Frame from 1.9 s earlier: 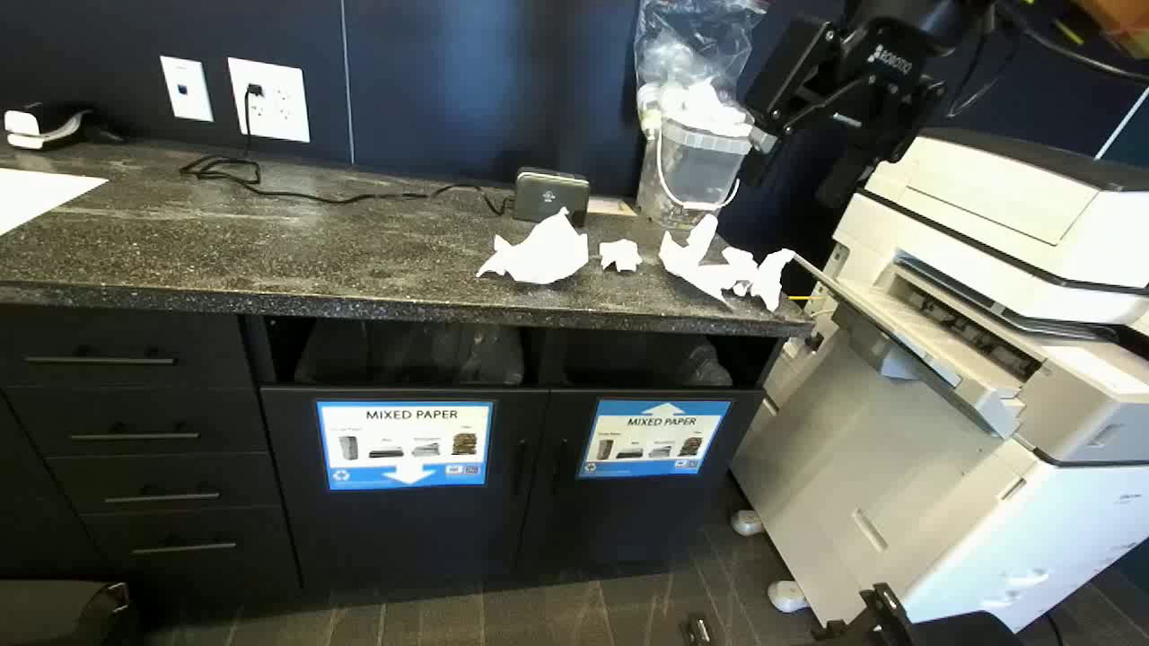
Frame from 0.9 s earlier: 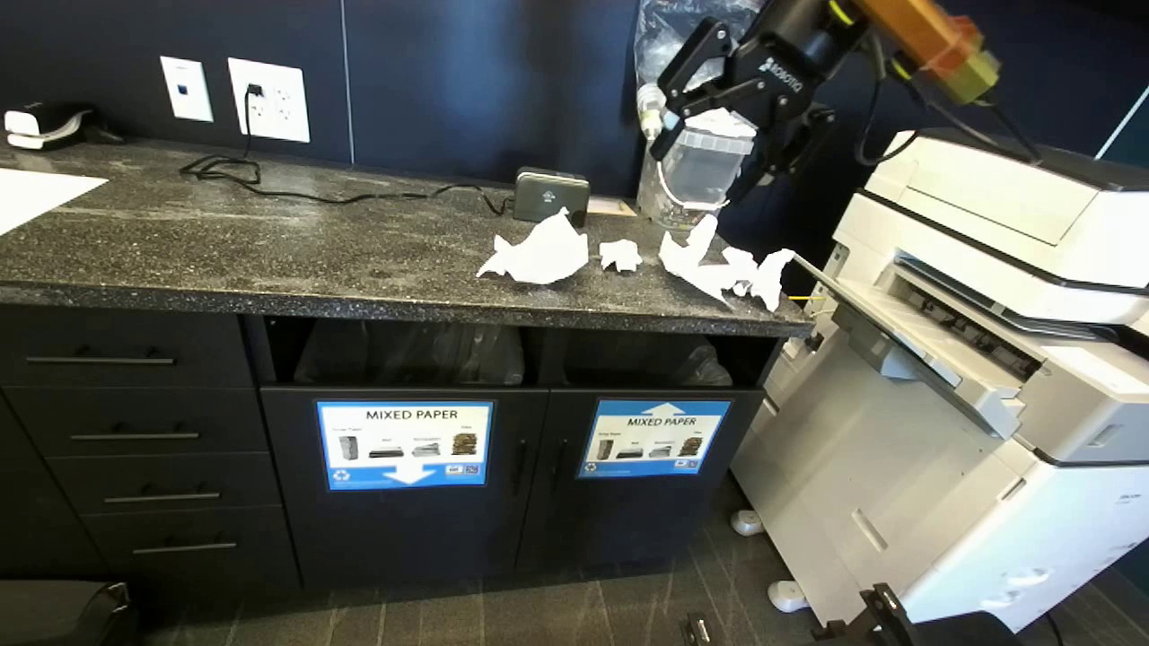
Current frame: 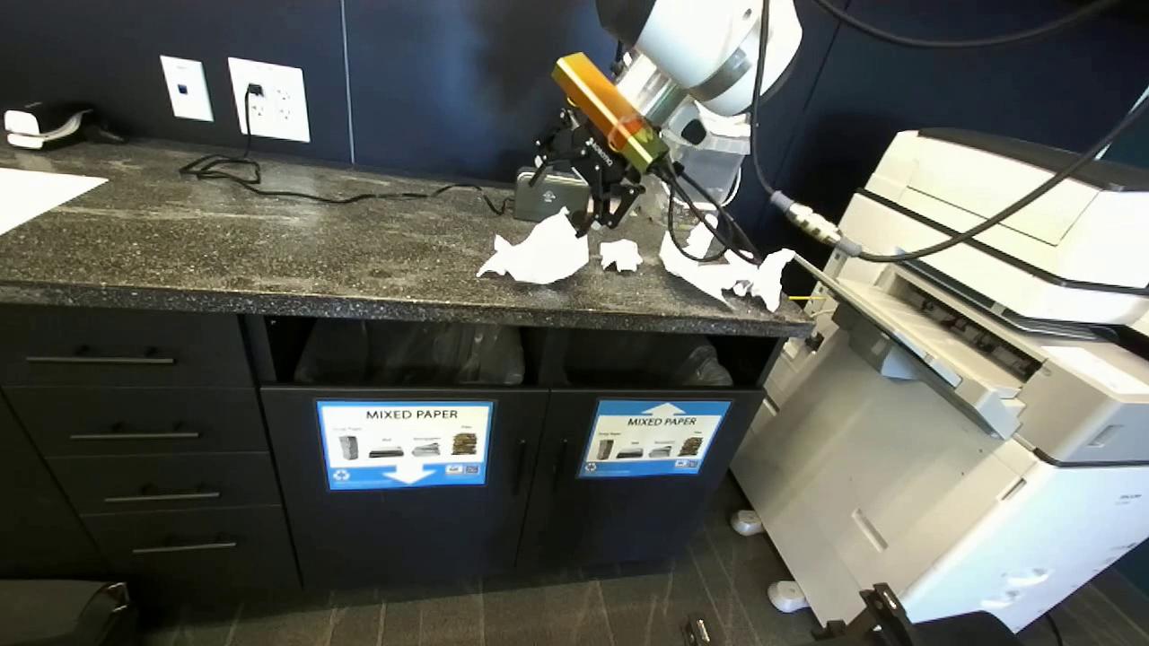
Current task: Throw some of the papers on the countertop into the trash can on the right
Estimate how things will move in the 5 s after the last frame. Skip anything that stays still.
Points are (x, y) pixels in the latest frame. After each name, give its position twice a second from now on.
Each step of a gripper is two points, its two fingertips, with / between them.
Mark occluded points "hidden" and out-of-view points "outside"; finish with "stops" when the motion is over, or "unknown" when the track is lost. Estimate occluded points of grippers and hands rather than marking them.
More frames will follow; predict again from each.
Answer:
large crumpled white paper: (537, 253) (537, 253) (537, 253) (537, 253) (536, 254) (535, 256) (531, 249) (535, 253) (536, 264) (541, 299) (554, 351)
gripper: (580, 236)/(537, 189) (570, 245)/(548, 202) (562, 261)/(552, 222) (553, 274)/(538, 237) (556, 282)/(539, 246) (560, 282)/(543, 251) (555, 274)/(548, 262) (553, 272)/(552, 270) (556, 284)/(554, 282) (556, 316)/(553, 314) (585, 378)/(579, 375)

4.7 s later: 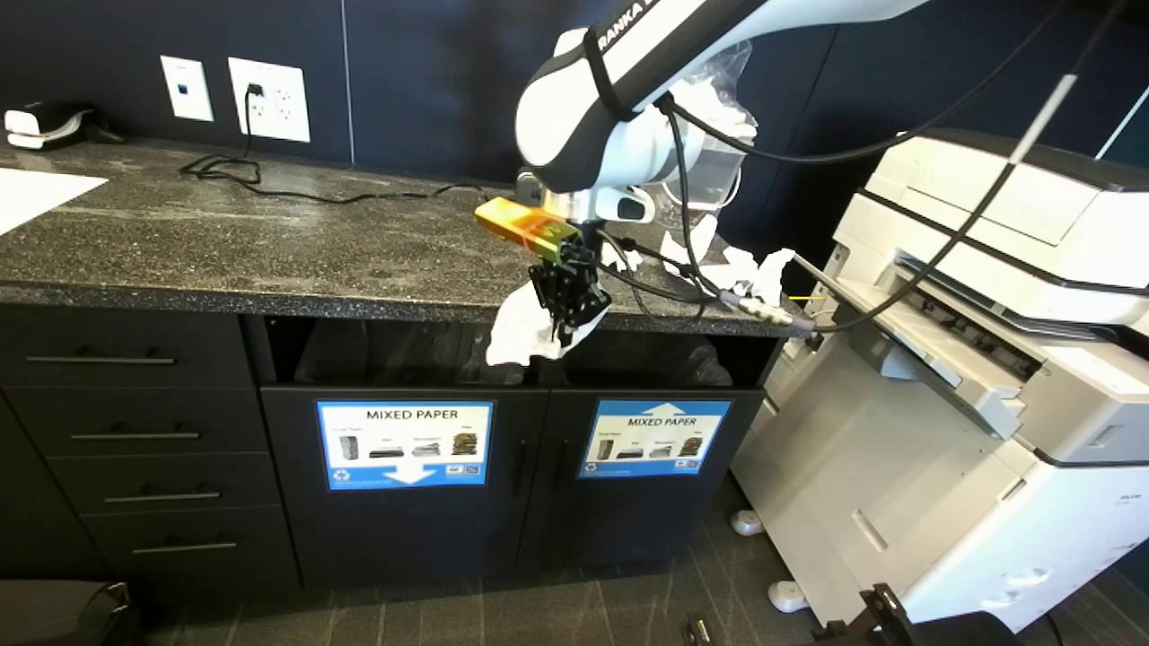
large crumpled white paper: (544, 323) (562, 376) (581, 429) (612, 430) (645, 423) (667, 409) (671, 382) (664, 365) (648, 362) (631, 359) (627, 361)
gripper: (566, 345)/(562, 342) (605, 410)/(599, 407) (631, 462)/(624, 458) (635, 440)/(630, 435) (667, 450)/(663, 445) (699, 441)/(694, 437) (701, 388)/(696, 385) (685, 368)/(681, 366) (665, 381)/(661, 380) (659, 370)/(655, 370) (660, 360)/(656, 360)

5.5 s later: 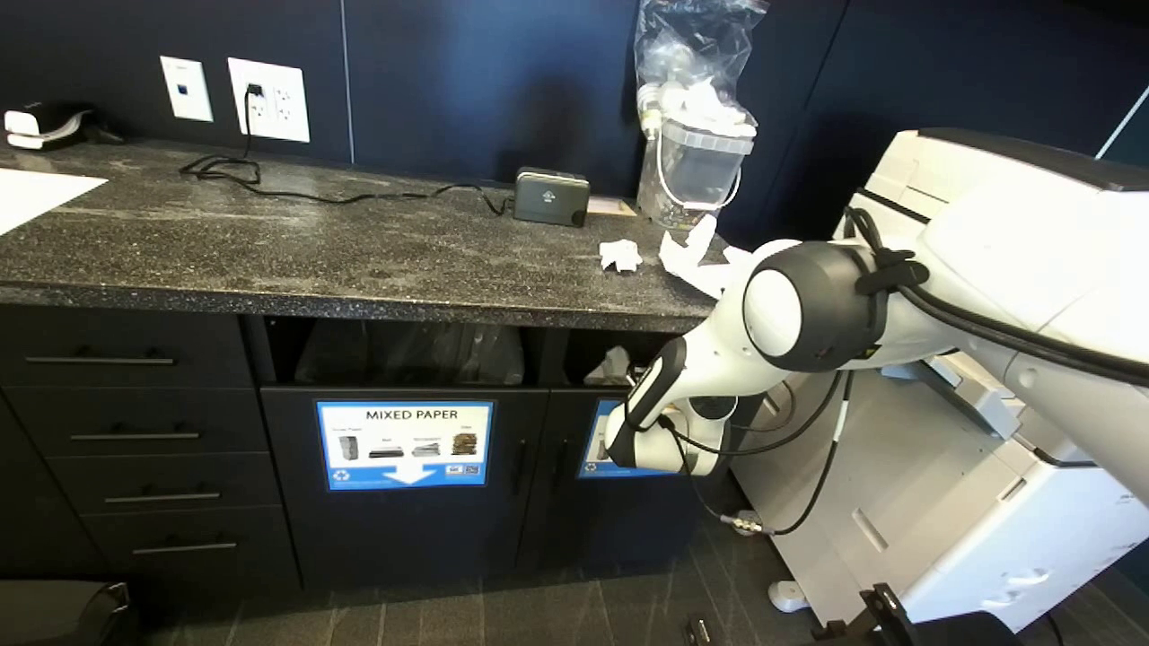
gripper: (663, 367)/(651, 366) (672, 369)/(638, 367) (673, 369)/(633, 368) (677, 364)/(634, 362) (674, 369)/(630, 366) (681, 375)/(633, 371) (692, 361)/(641, 356) (713, 372)/(658, 364) (748, 359)/(692, 345) (785, 280)/(730, 271) (820, 179)/(760, 170)

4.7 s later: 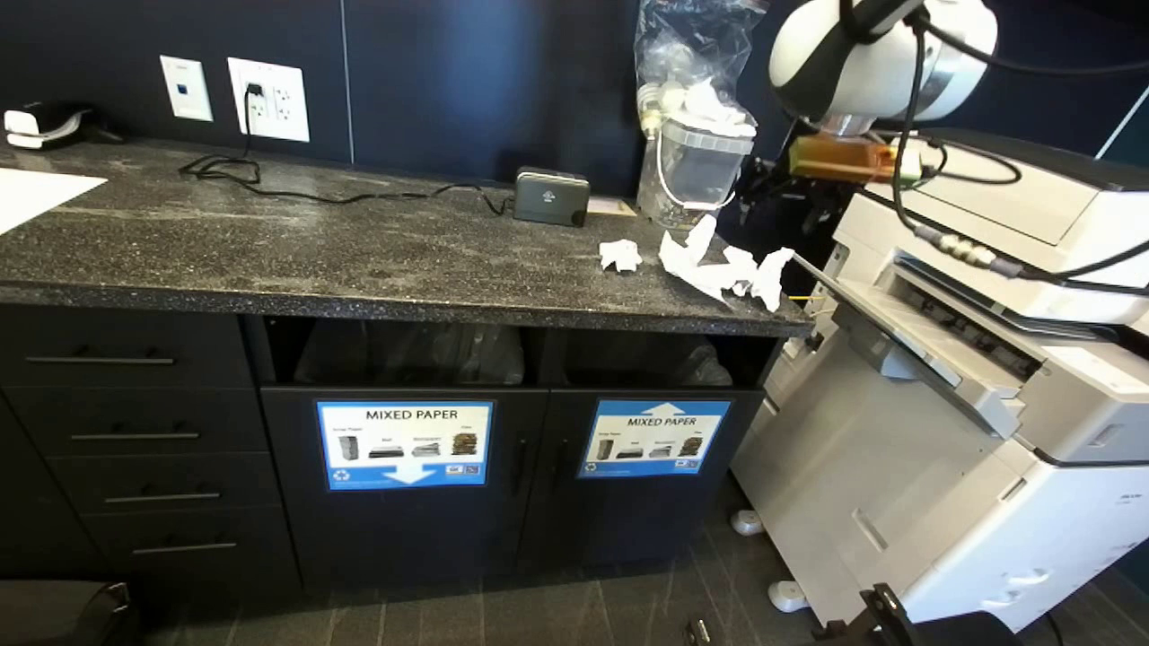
gripper: (805, 231)/(748, 224) (821, 169)/(763, 150) (780, 224)/(736, 191) (791, 222)/(755, 192) (797, 241)/(756, 219) (794, 261)/(755, 239) (795, 272)/(756, 251) (792, 279)/(755, 258) (787, 284)/(754, 266) (774, 282)/(762, 276) (777, 283)/(773, 280)

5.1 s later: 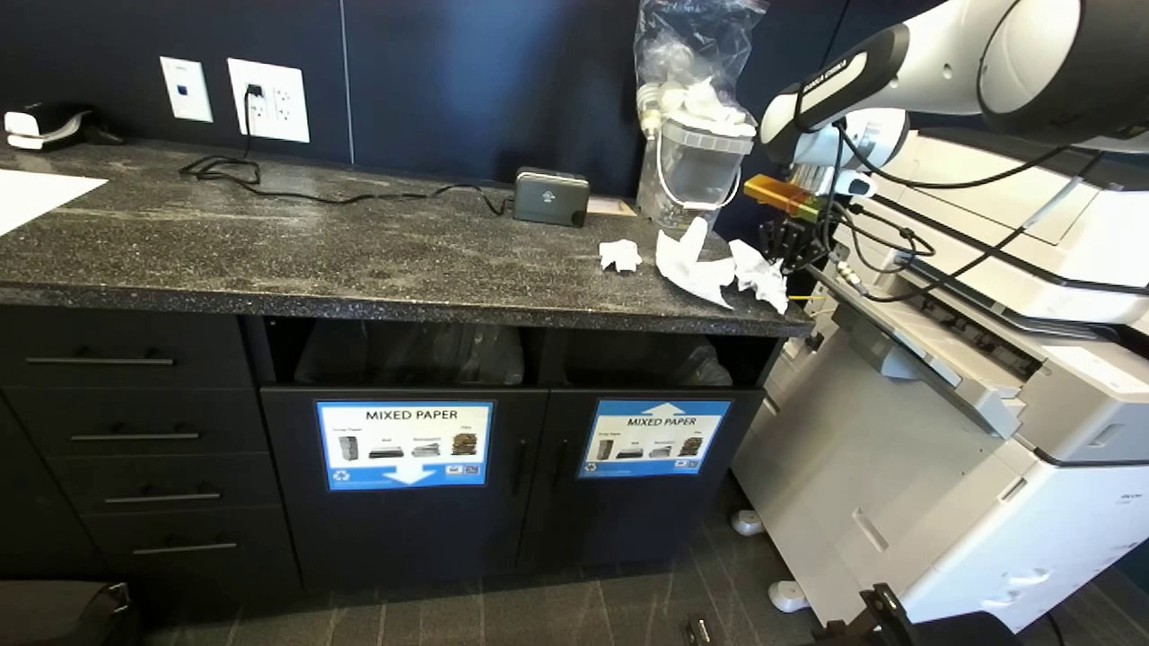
tightly crumpled white paper: (759, 275) (781, 278) (750, 303) (709, 367) (709, 443) (698, 412) (687, 381) (652, 427) (631, 444) (619, 439) (612, 435)
gripper: (779, 283)/(775, 281) (802, 285)/(798, 283) (769, 310)/(765, 308) (722, 365)/(716, 364) (711, 428)/(705, 428) (705, 390)/(700, 391) (687, 351)/(682, 351) (650, 423)/(646, 424) (636, 427)/(632, 428) (604, 409)/(600, 409) (610, 399)/(606, 399)

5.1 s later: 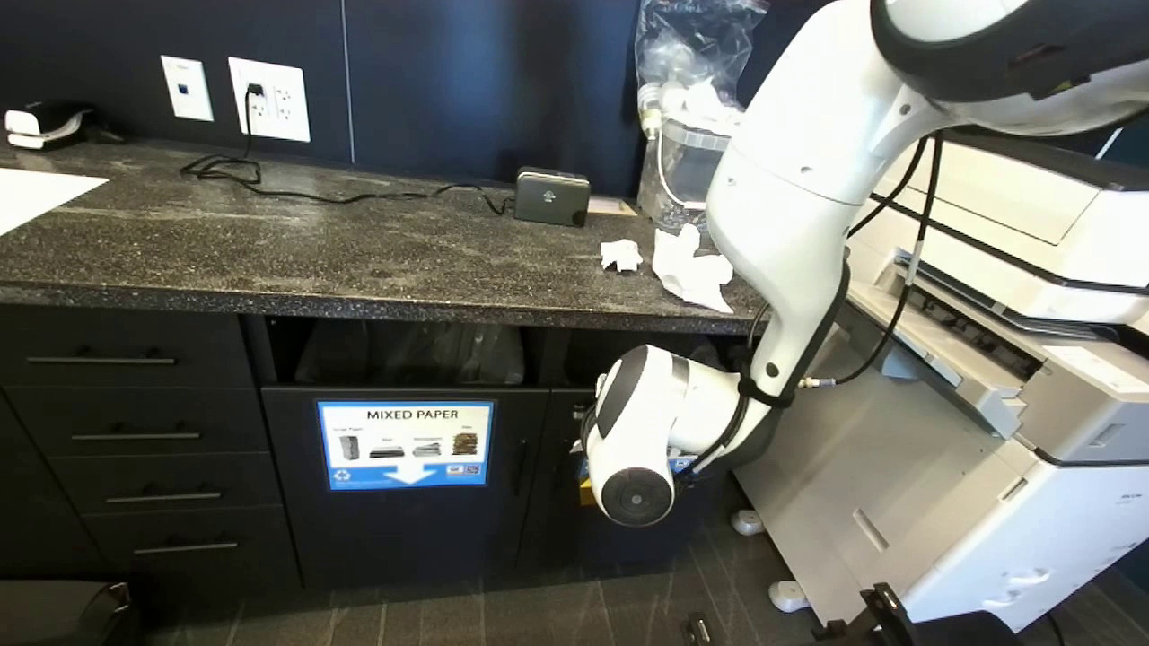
tightly crumpled white paper: (612, 434) (623, 402) (629, 383) (632, 376) (634, 369) hidden hidden hidden hidden hidden hidden
gripper: (611, 395)/(607, 395) (634, 366)/(630, 365) (630, 340)/(626, 340) (627, 339)/(623, 338) (647, 344)/(643, 343) (655, 351)/(651, 350) (656, 361)/(653, 359) (663, 366)/(644, 359) (671, 366)/(633, 356) (659, 371)/(618, 367) (667, 382)/(621, 379)

